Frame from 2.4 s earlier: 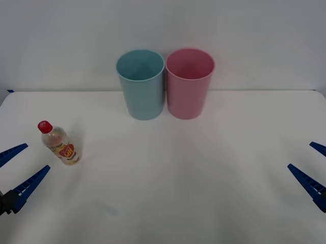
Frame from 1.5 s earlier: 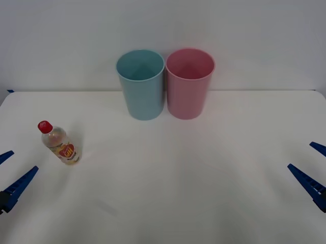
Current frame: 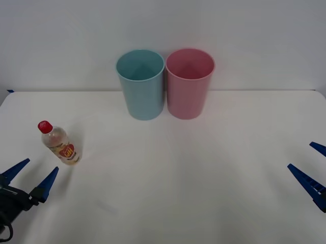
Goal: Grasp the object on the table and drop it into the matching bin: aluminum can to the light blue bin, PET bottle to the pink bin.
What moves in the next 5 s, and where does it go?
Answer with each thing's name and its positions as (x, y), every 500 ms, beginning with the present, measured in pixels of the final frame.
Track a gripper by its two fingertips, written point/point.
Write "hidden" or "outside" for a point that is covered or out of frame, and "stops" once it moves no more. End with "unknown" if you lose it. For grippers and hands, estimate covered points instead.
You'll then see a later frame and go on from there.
PET bottle with red cap: (60, 144) (60, 144) (60, 144) (60, 144) (59, 144) (58, 142) (54, 132) (47, 109) (40, 86) (41, 64) (71, 46)
robot's left gripper: (55, 169)/(28, 161) (61, 159)/(34, 152) (68, 150)/(43, 143) (76, 143)/(51, 137) (74, 142)/(57, 138) (68, 141)/(62, 139) (65, 129)/(59, 128) (64, 108)/(58, 106) (65, 88)/(59, 86) (44, 61)/(38, 58) (51, 36)/(46, 33)

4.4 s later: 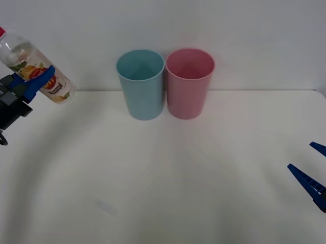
PET bottle with red cap: (35, 67) (65, 50) (95, 32) (127, 16) (167, 14) (190, 15) (201, 18) (196, 37) (185, 77) (190, 91) (190, 91)
robot's left gripper: (49, 66)/(43, 63) (44, 41)/(38, 37) (94, 22)/(89, 19) (138, 11)/(133, 8) (179, 9)/(173, 5) (203, 15)/(196, 11) (209, 16)/(202, 12) (215, 19)/(196, 8) (213, 17)/(183, 4) (183, 20)/(155, 9) (139, 36)/(113, 24)

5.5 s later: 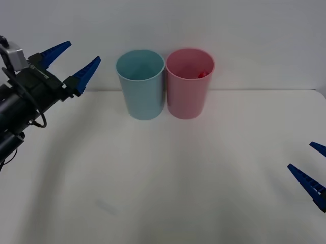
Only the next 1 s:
robot's left gripper: (96, 58)/(69, 44) (61, 93)/(33, 73) (29, 125)/(1, 102)

